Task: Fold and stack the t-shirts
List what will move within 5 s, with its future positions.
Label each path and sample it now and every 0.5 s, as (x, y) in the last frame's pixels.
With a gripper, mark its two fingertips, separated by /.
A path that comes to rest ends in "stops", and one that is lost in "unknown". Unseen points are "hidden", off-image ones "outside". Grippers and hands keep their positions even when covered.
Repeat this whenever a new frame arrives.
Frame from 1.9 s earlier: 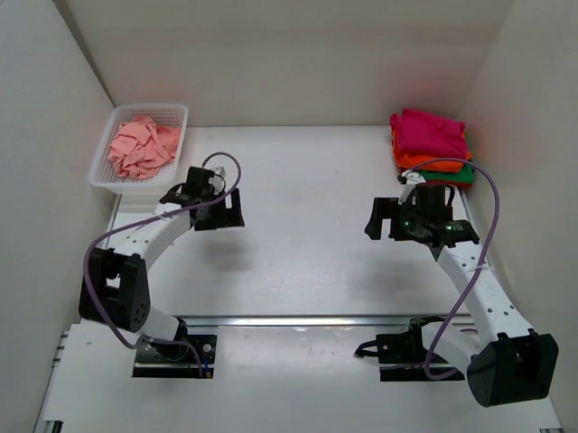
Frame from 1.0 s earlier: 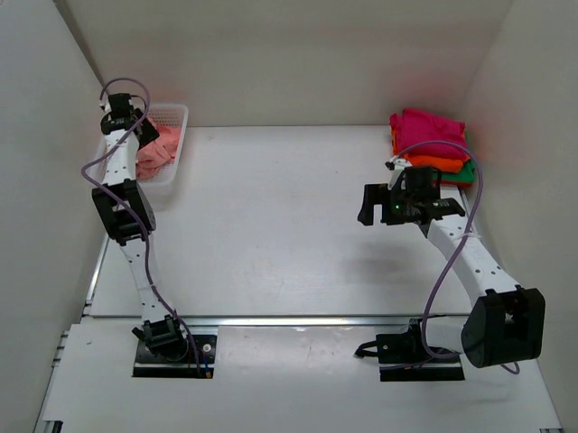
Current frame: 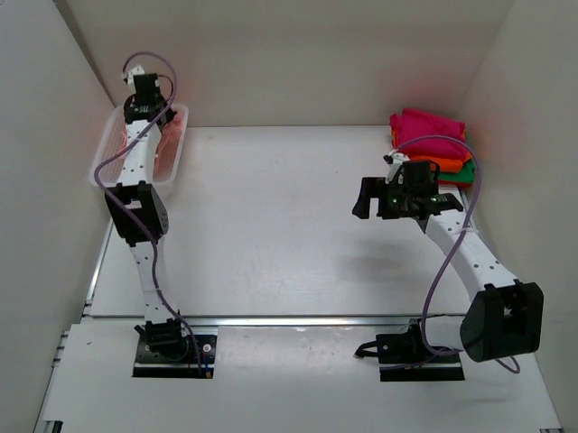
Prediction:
salmon pink t-shirt: (149, 138) (206, 93) (261, 199) (267, 210) (267, 210) (267, 210) (270, 205) (278, 192) (295, 195) (303, 211) (302, 223)
robot's left gripper: (162, 115)/(163, 113) (210, 85)/(212, 84) (228, 245)/(241, 238) (220, 242)/(234, 236) (198, 242)/(214, 235) (195, 245)/(212, 238) (196, 247)/(214, 240) (212, 239)/(228, 234) (225, 219)/(241, 215) (258, 166)/(268, 163) (277, 175)/(280, 167)
robot's right gripper: (355, 211)/(381, 210) (366, 220)/(394, 219) (337, 240)/(363, 236) (304, 255)/(309, 253) (263, 251)/(275, 249) (249, 248)/(258, 247) (249, 213)/(249, 213) (296, 125)/(296, 125) (328, 119)/(328, 119) (312, 154)/(312, 154) (307, 171)/(307, 171)

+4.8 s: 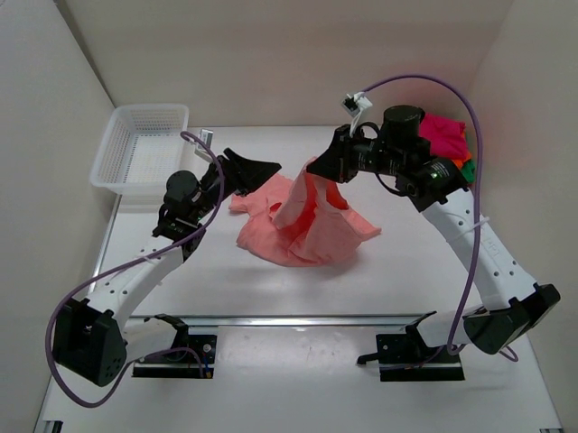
salmon pink t-shirt: (301, 223) (303, 224) (304, 226) (302, 225) (297, 220) (293, 220) (293, 220) (289, 208) (275, 156) (271, 138) (275, 156)
robot's left gripper: (270, 167)/(278, 164) (287, 191)/(286, 178) (293, 196)/(287, 179) (300, 194)/(293, 178) (255, 173)/(255, 173) (242, 176)/(242, 176) (241, 179)/(241, 179) (239, 179)/(239, 179) (177, 66)/(177, 66) (162, 58)/(162, 58) (177, 46)/(177, 46)
robot's right gripper: (308, 168)/(308, 168) (305, 174)/(305, 174) (300, 181)/(300, 181) (293, 189)/(293, 189) (312, 196)/(328, 189) (361, 242)/(378, 246) (370, 236)/(384, 243) (371, 233)/(371, 233) (434, 100)/(434, 100) (458, 101)/(458, 101) (411, 110)/(411, 110)

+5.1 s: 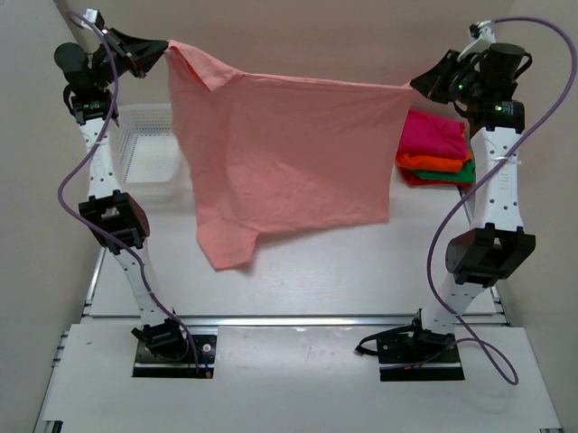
salmon pink t-shirt: (278, 151) (288, 145) (294, 206) (296, 222) (281, 119) (281, 129) (282, 141) (282, 143) (290, 133) (296, 199) (298, 226)
robot's left gripper: (164, 41)/(164, 41) (178, 53)/(178, 53) (233, 264)/(233, 264) (233, 254)/(233, 254) (166, 57)/(166, 57) (150, 45)/(150, 45) (165, 60)/(165, 60) (166, 53)/(166, 53) (177, 73)/(177, 73) (234, 261)/(234, 261) (230, 290)/(230, 290)
robot's right gripper: (415, 82)/(415, 82) (421, 127)/(421, 127) (388, 233)/(388, 233) (388, 244)/(388, 244) (412, 81)/(412, 81) (445, 102)/(445, 102) (436, 95)/(436, 95) (411, 79)/(411, 79) (433, 96)/(433, 96) (394, 221)/(394, 221) (386, 275)/(386, 275)

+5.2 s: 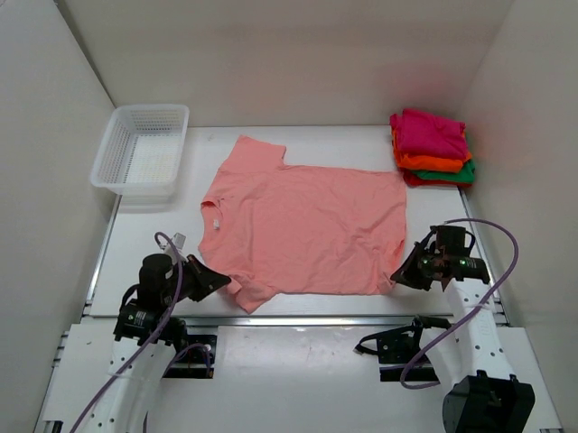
salmon pink t-shirt: (298, 226) (299, 222) (297, 217) (297, 212) stops
robot's left gripper: (229, 278)/(229, 278) (224, 244)/(224, 244) (218, 223)/(218, 223) (217, 214)/(217, 214) (219, 200)/(219, 200) (221, 197)/(221, 196) (217, 177)/(223, 171) (199, 249)/(208, 243) (196, 267)/(204, 260) (194, 258)/(201, 251) (202, 259)/(207, 253)
robot's right gripper: (392, 277)/(392, 277) (407, 267)/(407, 267) (405, 257)/(405, 257) (409, 249)/(409, 249) (410, 241)/(410, 241) (407, 237)/(407, 237) (411, 212)/(421, 217) (402, 238)/(413, 243) (402, 243)/(412, 248) stops

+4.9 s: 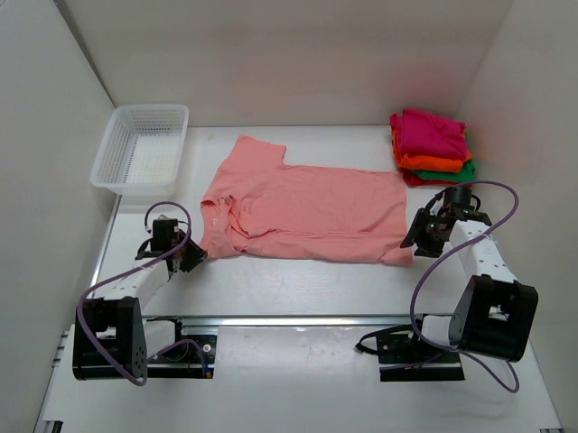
salmon pink t-shirt: (297, 209) (297, 209) (296, 210) (294, 212) (294, 215) (302, 224) stops
robot's left gripper: (201, 260)/(207, 253) (210, 251)/(210, 251) (196, 253)/(196, 253) (194, 254)/(194, 254) (190, 260)/(190, 260) (188, 265)/(191, 263) (192, 231)/(196, 228) (222, 212)/(229, 206) (223, 219)/(231, 212) (223, 218)/(232, 209) (222, 223)/(231, 214)
robot's right gripper: (403, 246)/(413, 251) (399, 263)/(411, 268) (419, 273)/(419, 273) (396, 257)/(407, 264) (414, 260)/(414, 260) (420, 272)/(423, 273) (408, 235)/(415, 236) (307, 240)/(317, 234) (269, 243)/(279, 230) (259, 262)/(268, 246) (254, 265)/(261, 248)

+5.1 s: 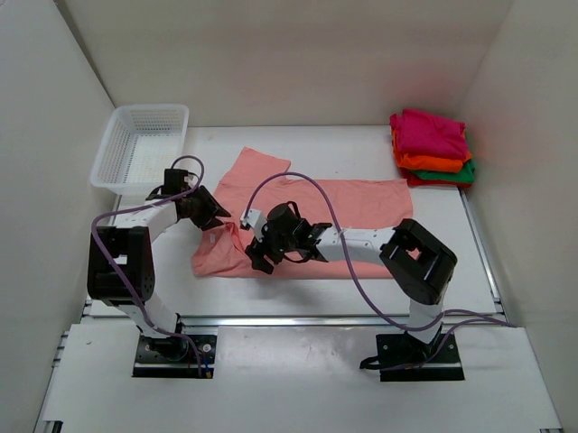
robot's left gripper: (222, 223)/(230, 215) (232, 220)/(232, 220) (238, 189)/(238, 189) (239, 198)/(239, 197) (228, 197)/(234, 190) (222, 218)/(230, 213) (220, 255)/(227, 251) (209, 264)/(216, 260) (200, 268)/(208, 264) (219, 207)/(227, 202) (218, 146)/(226, 140)
robot's right gripper: (253, 265)/(260, 249) (255, 251)/(255, 251) (264, 229)/(264, 229) (272, 209)/(272, 209) (294, 191)/(306, 186) (347, 216)/(360, 214) (379, 250)/(393, 253) (390, 254)/(404, 259) (403, 245)/(417, 247) (387, 203)/(400, 204) (375, 184)/(388, 186)

